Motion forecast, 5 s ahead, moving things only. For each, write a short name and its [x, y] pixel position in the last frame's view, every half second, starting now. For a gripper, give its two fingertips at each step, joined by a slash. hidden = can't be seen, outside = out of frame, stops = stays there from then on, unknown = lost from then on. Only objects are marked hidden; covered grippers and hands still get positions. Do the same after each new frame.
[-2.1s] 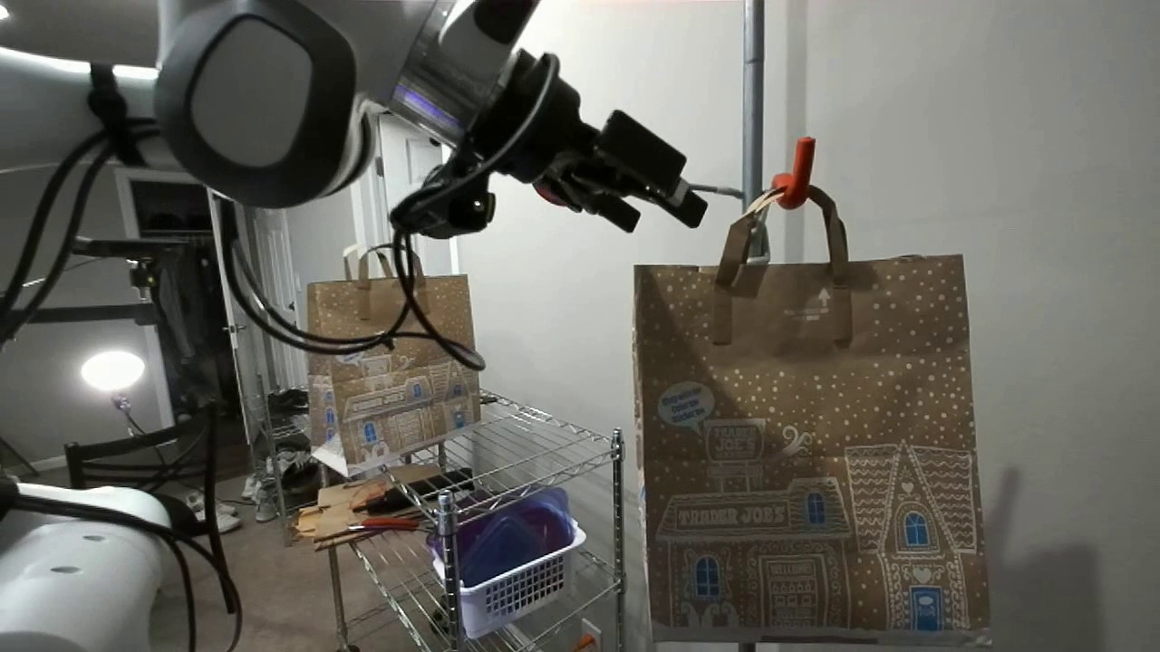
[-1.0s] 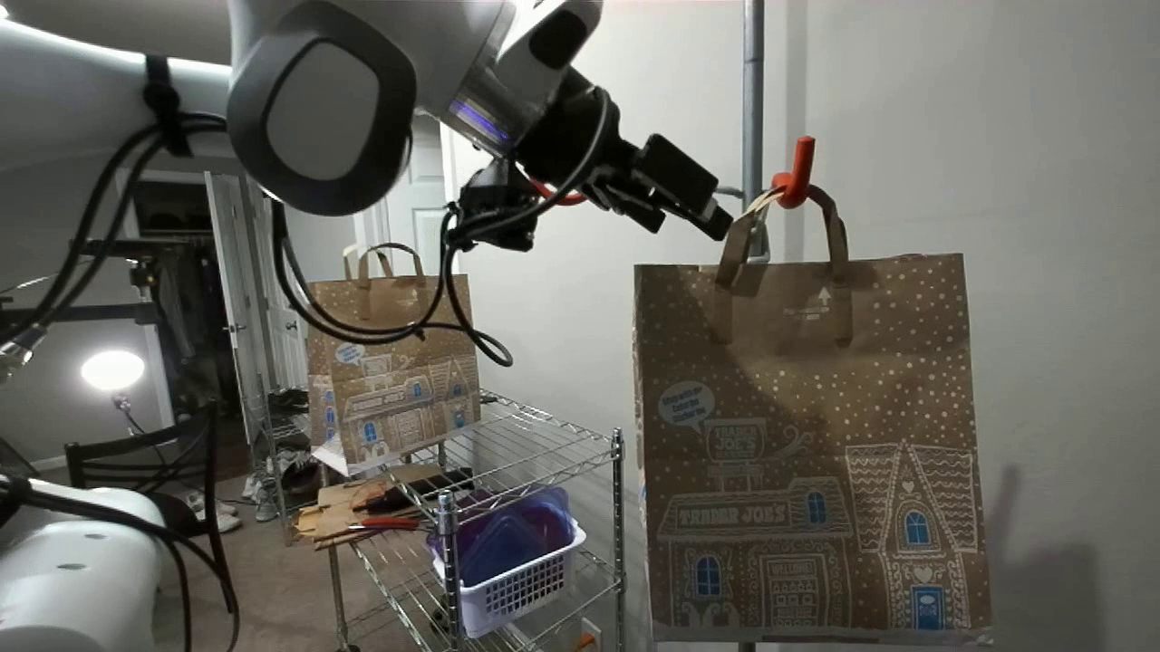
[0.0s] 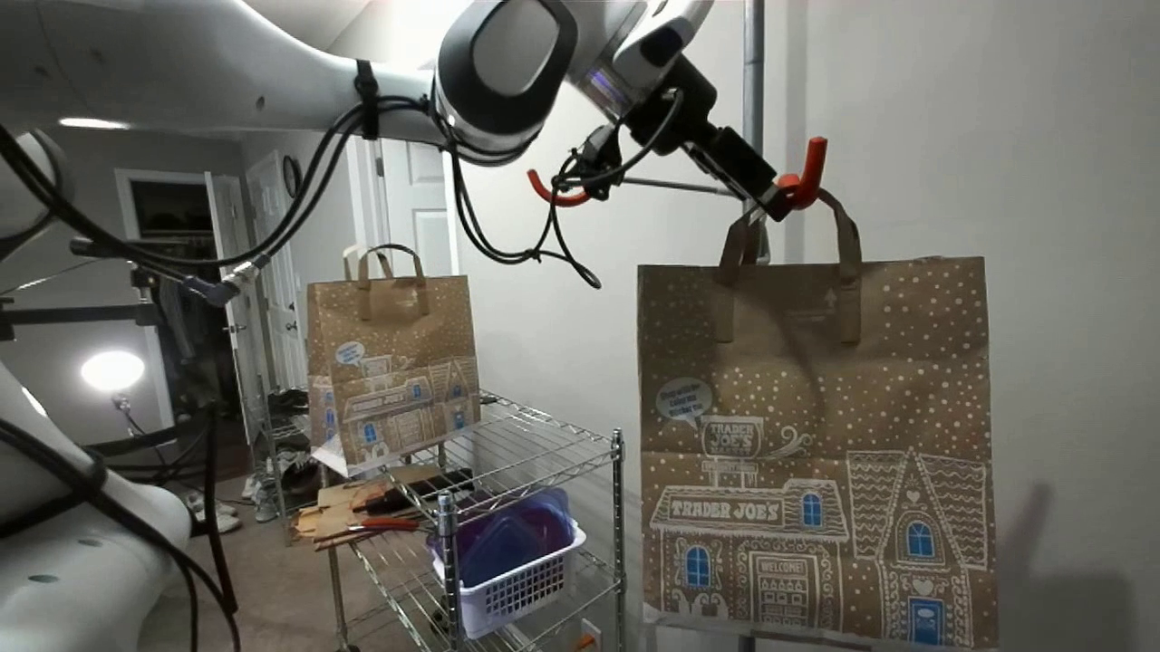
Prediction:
brown printed paper bag: [817, 447] [811, 444] [805, 440] [810, 444] [814, 448] [805, 441] [788, 426] [784, 413] [793, 400] [803, 388] [781, 368]
orange-tipped metal hook: [794, 188] [793, 188] [792, 188] [792, 188] [792, 188] [794, 185] [796, 179] [795, 177] [791, 179] [786, 181] [780, 168]
gripper: [784, 212]/[752, 193] [763, 197]/[749, 181] [759, 214]/[756, 207] [765, 236]/[760, 223] [781, 231]/[774, 219] [790, 229]/[787, 225] [789, 219]/[789, 218] [785, 184]/[784, 184] [784, 149]/[784, 149] [797, 134]/[796, 135] [791, 116]/[791, 117]

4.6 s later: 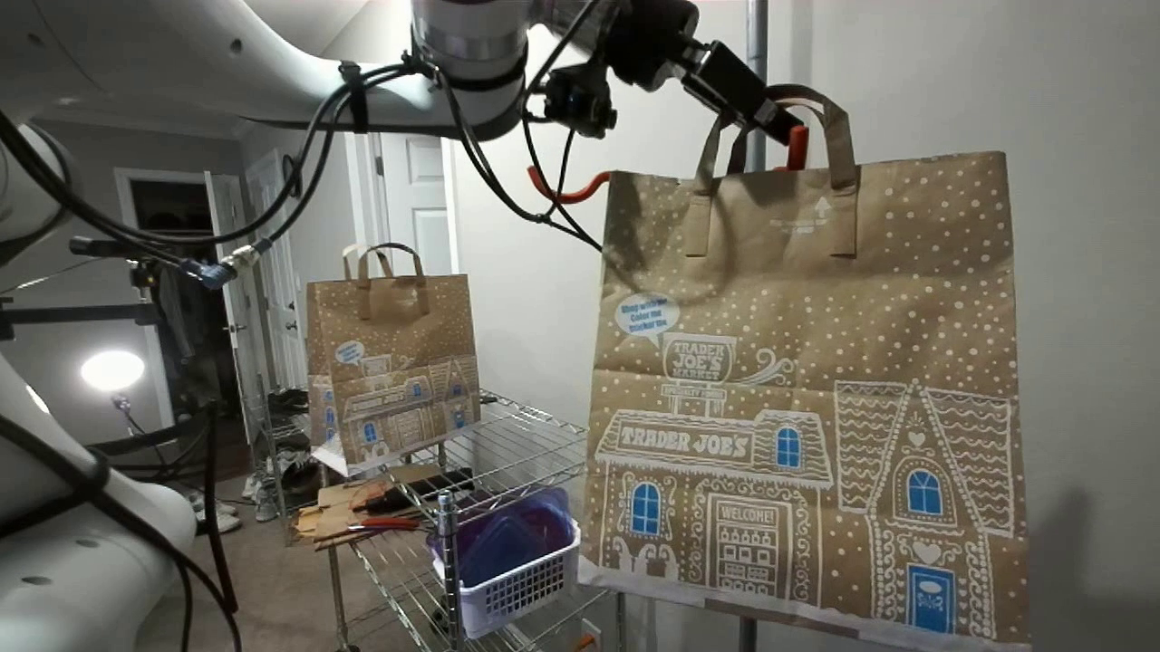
brown printed paper bag: [805, 386] [775, 364] [776, 372] [774, 376] [774, 367] [780, 353] [787, 363] [799, 397] [738, 391] [743, 404] [712, 406]
gripper: [797, 133]/[796, 134] [789, 110]/[788, 111] [784, 126]/[783, 126] [794, 140]/[793, 140] [799, 121]/[798, 121] [804, 93]/[803, 94] [824, 81]/[823, 82] [812, 120]/[811, 121] [742, 160]/[741, 161] [728, 81]/[727, 83] [728, 112]/[728, 114]

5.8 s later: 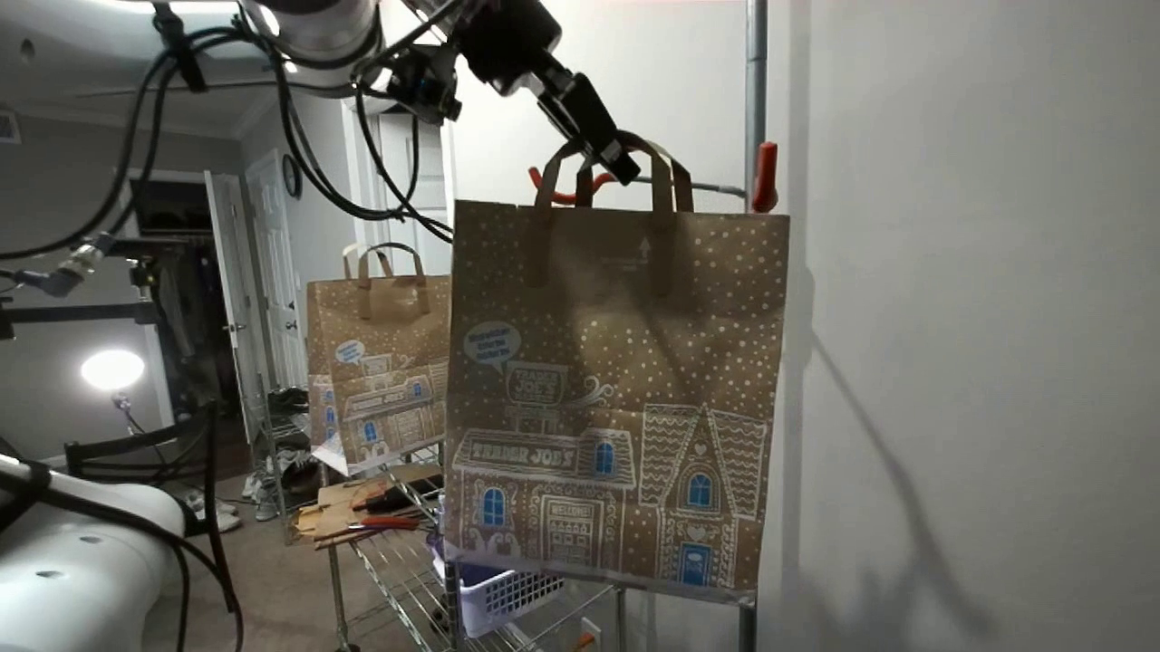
brown printed paper bag: [613, 389] [605, 398] [600, 380] [591, 403] [568, 405] [540, 397] [503, 383] [488, 364] [493, 340] [495, 325] [484, 349]
gripper: [634, 179]/[633, 179] [610, 218]/[608, 217] [613, 218]/[611, 218] [598, 216]/[595, 216] [597, 221]/[594, 221] [516, 243]/[513, 243] [493, 239]/[491, 239] [494, 240]/[492, 240] [498, 211]/[496, 211] [499, 207]/[497, 208] [498, 208]/[483, 210]

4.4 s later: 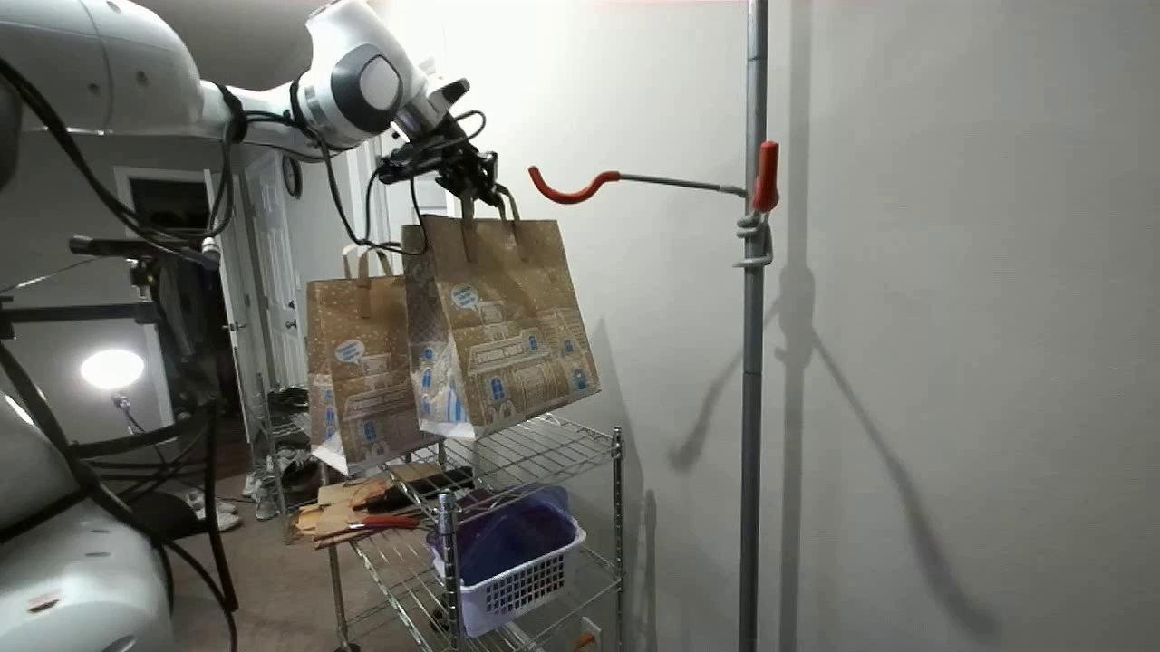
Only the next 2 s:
brown printed paper bag: [498, 321] [484, 343] [483, 371] stops
gripper: [498, 205]/[496, 205] [499, 211]/[487, 213] [496, 196]/[468, 199] [469, 187]/[434, 193] [436, 178]/[401, 186]

